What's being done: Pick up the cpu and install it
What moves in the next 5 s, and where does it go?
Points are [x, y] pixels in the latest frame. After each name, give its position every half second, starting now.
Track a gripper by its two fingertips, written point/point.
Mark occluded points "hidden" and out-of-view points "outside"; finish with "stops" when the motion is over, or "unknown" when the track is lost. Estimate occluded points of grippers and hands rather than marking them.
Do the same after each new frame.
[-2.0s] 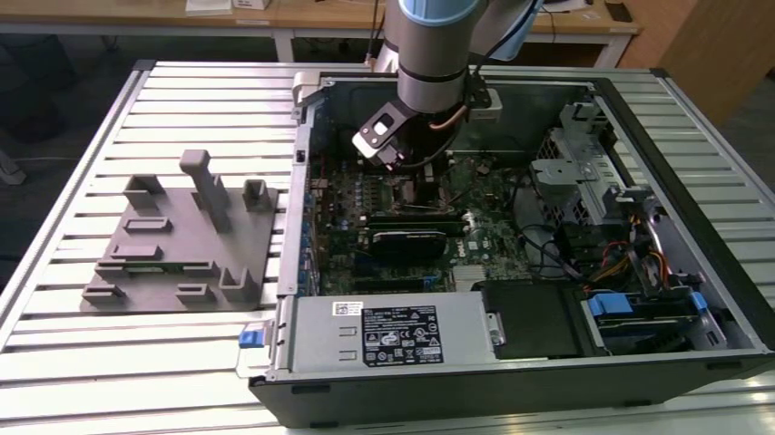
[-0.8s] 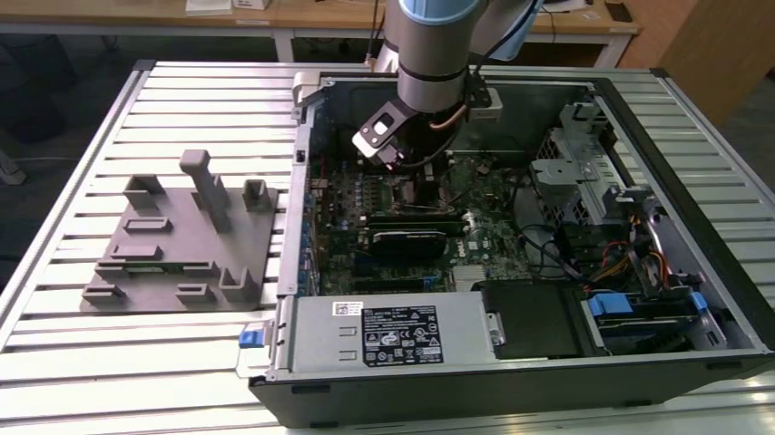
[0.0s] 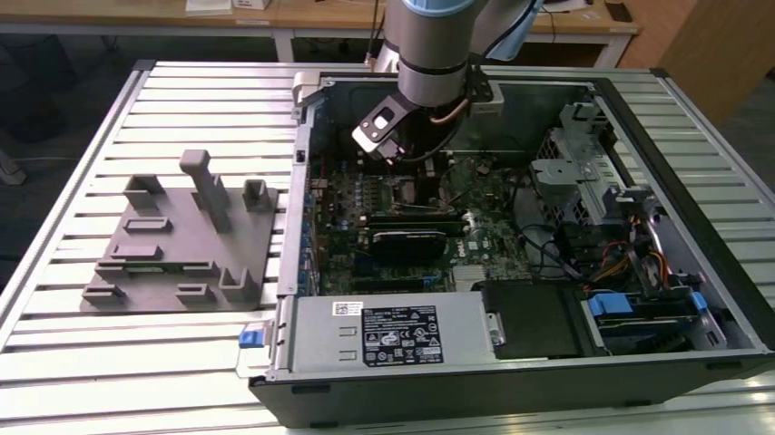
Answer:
gripper: [418, 208]/[415, 182] [418, 208]/[415, 183] [417, 202]/[415, 189] [416, 198]/[416, 194] [416, 196]/[416, 196] [416, 196]/[416, 196] [416, 197]/[416, 197] [416, 198]/[416, 198] [416, 198]/[416, 198] [416, 196]/[416, 196] [418, 190]/[418, 190]

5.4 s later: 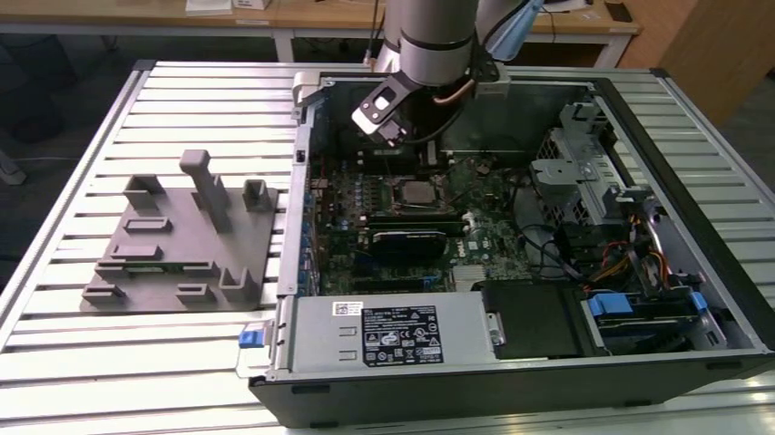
gripper: [419, 185]/[419, 184] [420, 179]/[420, 179] [421, 178]/[421, 177] [421, 178]/[421, 177] [421, 178]/[421, 177] [421, 178]/[421, 177] [421, 176]/[421, 176] [422, 172]/[422, 171] stops

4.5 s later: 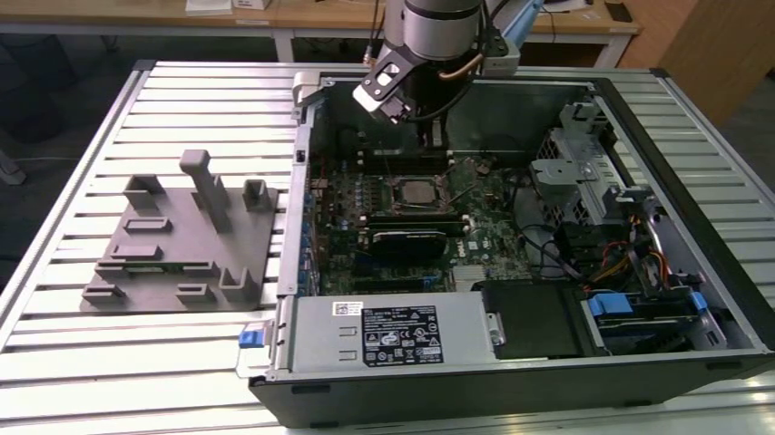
gripper: [423, 171]/[423, 170] [425, 170]/[425, 170] [426, 170]/[426, 170] [429, 169]/[429, 169] [434, 168]/[434, 168] [441, 167]/[441, 167] [446, 167]/[446, 166] [450, 166]/[450, 166] [455, 166]/[455, 165] [459, 165]/[459, 165] [464, 165]/[464, 164]

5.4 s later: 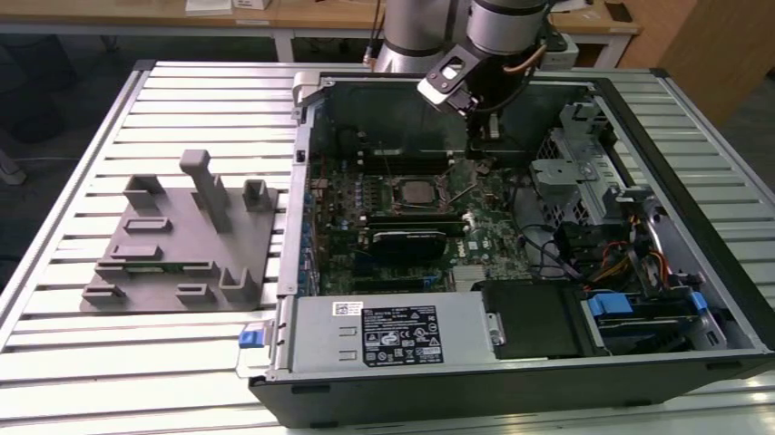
gripper: [469, 164]/[469, 164] [474, 164]/[474, 163] [478, 163]/[478, 163] [482, 164]/[482, 163] [483, 167]/[483, 167] [483, 170]/[483, 170] [482, 173]/[482, 173] stops

